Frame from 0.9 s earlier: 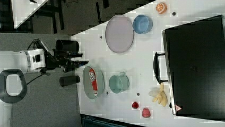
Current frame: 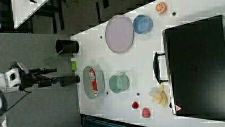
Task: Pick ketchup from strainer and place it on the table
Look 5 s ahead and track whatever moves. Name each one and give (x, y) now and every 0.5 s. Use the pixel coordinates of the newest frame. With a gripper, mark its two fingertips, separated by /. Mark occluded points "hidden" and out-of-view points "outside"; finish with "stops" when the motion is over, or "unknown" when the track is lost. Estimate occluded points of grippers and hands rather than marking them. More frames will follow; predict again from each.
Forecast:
red ketchup bottle: (93, 81) (93, 81) (93, 81) (93, 81) (93, 81) (89, 80) (81, 80) (76, 71) (70, 60) (91, 56) (112, 53)
black robot gripper: (62, 80)/(57, 70) (69, 87)/(63, 85) (78, 87)/(72, 88) (90, 87)/(84, 88) (97, 85)/(93, 86) (93, 85)/(90, 85) (86, 85)/(82, 86) (80, 77)/(76, 78) (75, 66)/(71, 67) (95, 63)/(91, 64) (115, 61)/(111, 60)

